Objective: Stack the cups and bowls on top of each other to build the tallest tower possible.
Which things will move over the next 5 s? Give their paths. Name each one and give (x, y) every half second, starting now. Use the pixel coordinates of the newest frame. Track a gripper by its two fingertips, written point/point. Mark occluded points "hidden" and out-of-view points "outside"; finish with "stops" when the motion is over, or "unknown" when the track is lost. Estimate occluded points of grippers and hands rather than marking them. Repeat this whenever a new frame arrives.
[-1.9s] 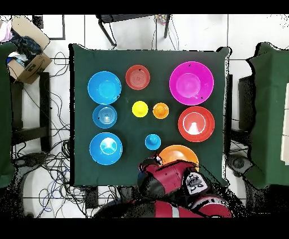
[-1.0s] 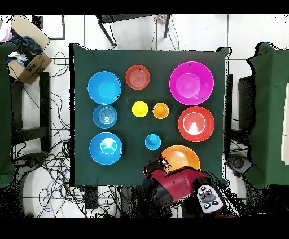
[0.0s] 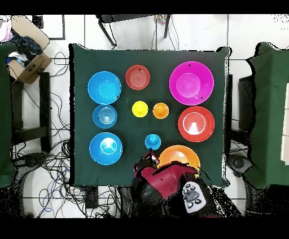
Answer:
small blue cup: (153, 142) (153, 142) (153, 142) (153, 142) (153, 143) (154, 145) (154, 147) (154, 147) (157, 145) (160, 140) (158, 136)
gripper: (142, 155)/(149, 150) (141, 155)/(148, 150) (141, 154)/(148, 148) (144, 153)/(150, 148) (146, 155)/(152, 150) (148, 157)/(154, 152) (147, 158)/(153, 153) (147, 158)/(153, 153) (152, 151)/(152, 151) (154, 146)/(154, 146) (151, 141)/(151, 141)

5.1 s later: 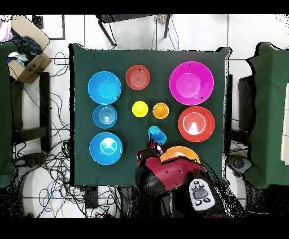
small blue cup: (158, 135) (156, 137) (157, 140) (163, 143) (169, 146) (169, 148) (167, 155) (169, 158) (172, 159) (175, 159) (177, 164)
gripper: (150, 141)/(150, 141) (148, 142)/(148, 142) (148, 144)/(148, 144) (155, 148)/(155, 148) (162, 150)/(162, 150) (162, 152)/(162, 152) (161, 160)/(161, 160) (162, 165)/(162, 165) (166, 165)/(166, 165) (169, 165)/(169, 165) (171, 170)/(171, 170)

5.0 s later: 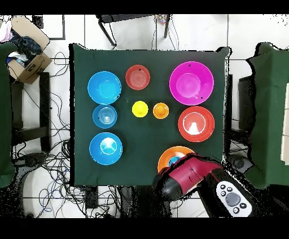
small blue cup: (177, 164) (177, 168) (178, 165) (175, 161) (177, 160) (175, 159) (166, 158) (163, 156) (161, 155) (157, 153) (152, 151)
large orange bowl: (178, 167) (178, 167) (178, 167) (178, 167) (178, 167) (178, 166) (174, 163) (173, 162) (172, 162) (167, 160) (163, 158)
gripper: (171, 170)/(171, 170) (171, 174)/(171, 174) (173, 172)/(173, 172) (170, 167)/(170, 167) (172, 167)/(172, 167) (170, 165)/(170, 165) (159, 162)/(159, 162) (156, 162)/(156, 162) (155, 161)/(155, 161) (151, 158)/(151, 158) (146, 156)/(146, 156)

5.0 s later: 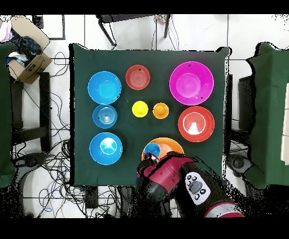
small blue cup: (152, 151) (149, 147) (145, 144) (142, 143) (146, 145) (151, 148) (153, 150) (153, 149) (147, 145) (145, 145) (146, 148)
large orange bowl: (163, 158) (160, 157) (157, 154) (154, 152) stops
gripper: (146, 156)/(146, 156) (143, 153)/(143, 153) (139, 149)/(139, 149) (134, 147)/(134, 147) (137, 148)/(137, 148) (144, 153)/(144, 153) (146, 155)/(146, 155) (146, 154)/(146, 154) (140, 149)/(140, 149) (138, 150)/(138, 150) (139, 152)/(139, 152)

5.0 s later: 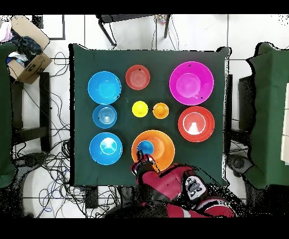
small blue cup: (146, 148) (148, 151) (150, 151) (151, 152) stops
gripper: (139, 153)/(139, 153) (141, 155)/(141, 155) (143, 155)/(143, 155) (145, 156)/(145, 156) (141, 158)/(148, 153) (144, 157)/(151, 152) (147, 154)/(154, 149) (146, 150)/(154, 146) (146, 147)/(154, 143) (162, 147)/(171, 144) (179, 160)/(187, 156)

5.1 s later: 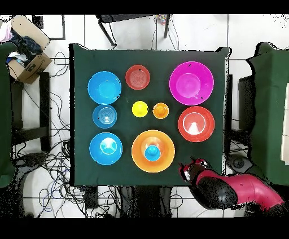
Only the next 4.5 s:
gripper: (181, 162)/(189, 158) (176, 162)/(183, 156) (170, 161)/(176, 155) (171, 160)/(177, 154) (177, 155)/(182, 149) (183, 152)/(189, 146) (191, 152)/(196, 146) (195, 153)/(200, 147) stops

